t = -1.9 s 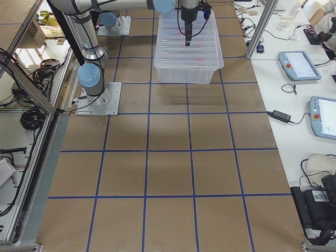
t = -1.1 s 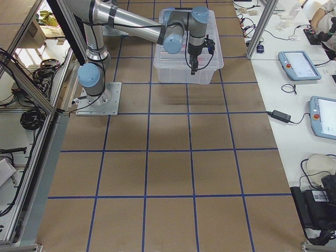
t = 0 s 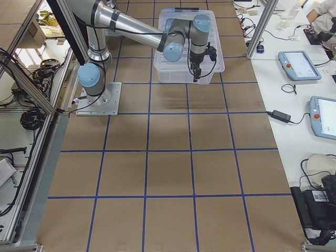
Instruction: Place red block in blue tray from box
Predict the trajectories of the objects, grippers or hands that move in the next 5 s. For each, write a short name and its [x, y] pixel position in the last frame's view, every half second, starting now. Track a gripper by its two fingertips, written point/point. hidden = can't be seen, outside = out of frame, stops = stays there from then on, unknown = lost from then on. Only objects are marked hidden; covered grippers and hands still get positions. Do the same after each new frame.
clear plastic box lid: [188, 41] [189, 44] [189, 47] [189, 49] [189, 51] [189, 54] [189, 57] [189, 59] stops
robot's left gripper: outside outside outside outside outside outside outside/[180, 3] [180, 1]/[180, 8] [179, 5]/[180, 12] [179, 16]/[179, 21] [178, 21]/[178, 26]
robot's right gripper: [192, 70]/[195, 81] [193, 73]/[196, 83] [192, 77]/[195, 88] [192, 80]/[195, 91] [192, 83]/[195, 94] [192, 86]/[194, 98] [191, 90]/[194, 102] [190, 93]/[193, 105] [190, 94]/[194, 106] stops

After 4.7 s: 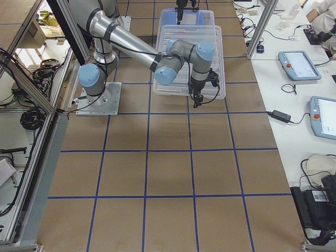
robot's left gripper: [178, 19]/[178, 24] [178, 23]/[178, 28] [179, 28]/[179, 33] [178, 30]/[179, 35] [178, 33]/[178, 37] [178, 34]/[178, 36] [180, 29]/[180, 31] [182, 12]/[183, 14] outside outside [183, 4]/[183, 6]
robot's right gripper: [191, 95]/[195, 107] [191, 95]/[196, 107] [191, 95]/[197, 107] [193, 95]/[198, 108] [193, 96]/[199, 108] [193, 97]/[198, 110] [193, 95]/[198, 108] [197, 84]/[203, 96] [197, 65]/[202, 77] [194, 44]/[196, 54] [189, 34]/[190, 44]

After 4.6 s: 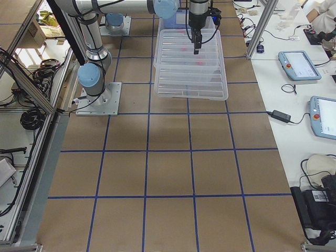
robot's left gripper: outside [183, 6]/[183, 7] [182, 13]/[182, 14] [183, 13]/[182, 16] outside/[183, 6] outside outside outside outside outside outside
robot's right gripper: [193, 40]/[195, 50] [189, 34]/[190, 44] [188, 34]/[189, 44] [188, 34]/[189, 44] [190, 37]/[191, 46] [192, 56]/[193, 67] [188, 86]/[189, 99] [185, 104]/[186, 118] [185, 104]/[185, 118] [187, 98]/[189, 111] [188, 93]/[190, 107]

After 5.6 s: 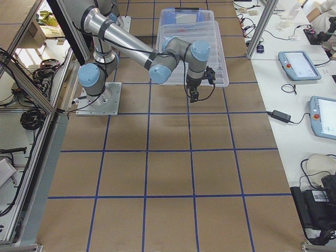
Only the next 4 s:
clear plastic box lid: [191, 53] [191, 51] [191, 48] [191, 45] [191, 42] stops
robot's right gripper: [189, 88]/[192, 102] [189, 86]/[192, 99] [189, 82]/[193, 95] [190, 79]/[194, 91] [190, 75]/[194, 88] [191, 73]/[195, 85] [197, 71]/[202, 83] [197, 51]/[201, 63] [190, 30]/[192, 41]

